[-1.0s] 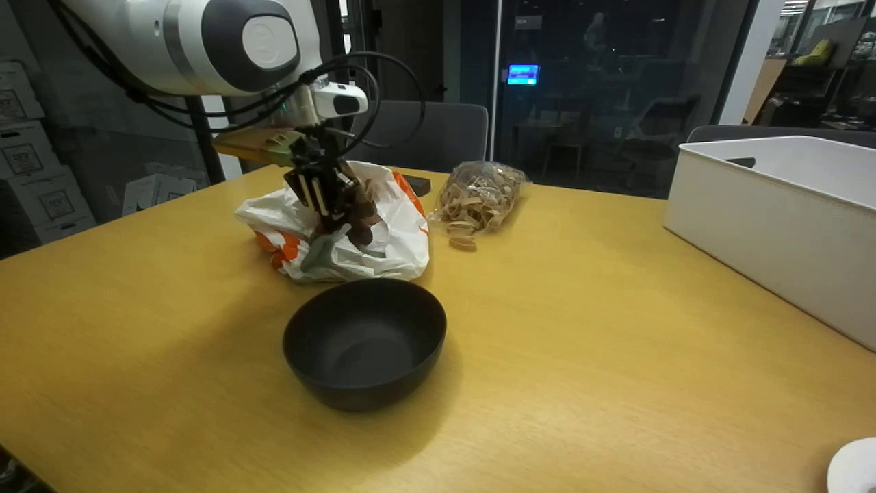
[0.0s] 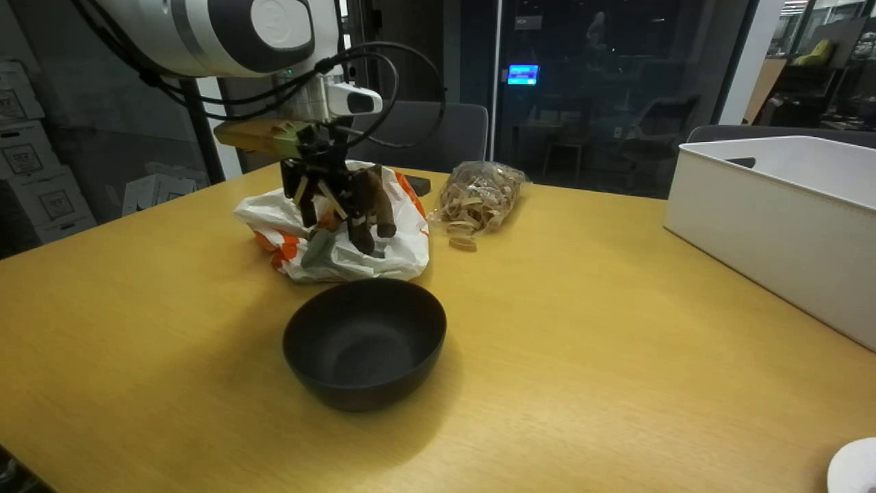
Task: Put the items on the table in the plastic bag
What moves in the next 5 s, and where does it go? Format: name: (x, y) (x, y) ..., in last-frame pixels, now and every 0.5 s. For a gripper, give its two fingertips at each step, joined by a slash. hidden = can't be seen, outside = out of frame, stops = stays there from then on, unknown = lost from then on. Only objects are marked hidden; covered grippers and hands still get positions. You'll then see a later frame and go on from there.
white and orange plastic bag: (338, 226) (338, 226) (338, 226) (338, 226) (338, 226) (339, 227) (343, 227) (349, 225) (355, 223) (371, 216) (394, 204)
brown plush toy: (361, 208) (368, 210) (375, 212) (378, 214) (381, 217) (385, 217) (389, 216) hidden hidden hidden hidden
green plush toy: (322, 249) (321, 248) (321, 247) (316, 246) (316, 246) (320, 246) (331, 239) (347, 223) (364, 207) (381, 187) (397, 166)
gripper: (355, 239)/(313, 227) (369, 246)/(329, 231) (377, 256)/(343, 237) (365, 266)/(339, 245) (355, 273)/(338, 251) (362, 279)/(353, 260) (366, 270)/(364, 266) (383, 261)/(383, 260) (411, 235)/(411, 235) (438, 189)/(438, 189) (460, 131)/(460, 130)

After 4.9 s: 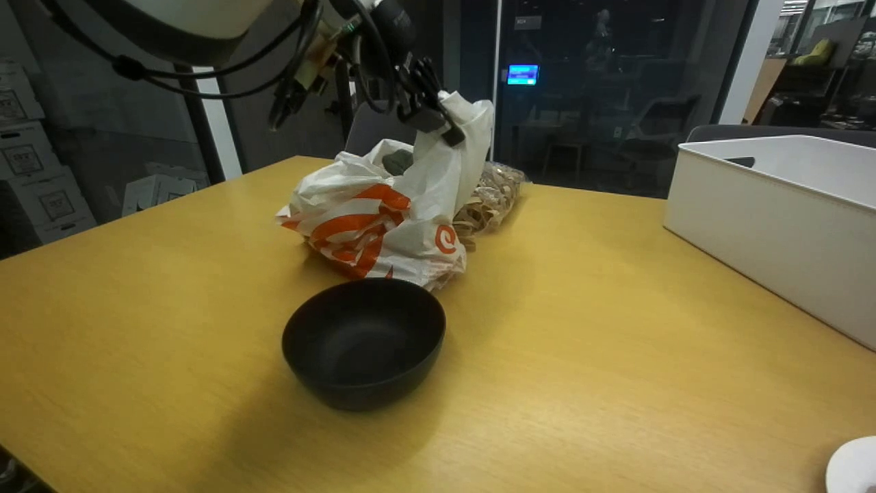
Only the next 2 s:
white and orange plastic bag: (393, 204) (400, 202) (412, 203) (425, 213) (437, 227)
gripper: (458, 140)/(458, 139) (459, 114)/(459, 113) (442, 132)/(443, 116) (414, 90)/(409, 76) (425, 61)/(411, 58)

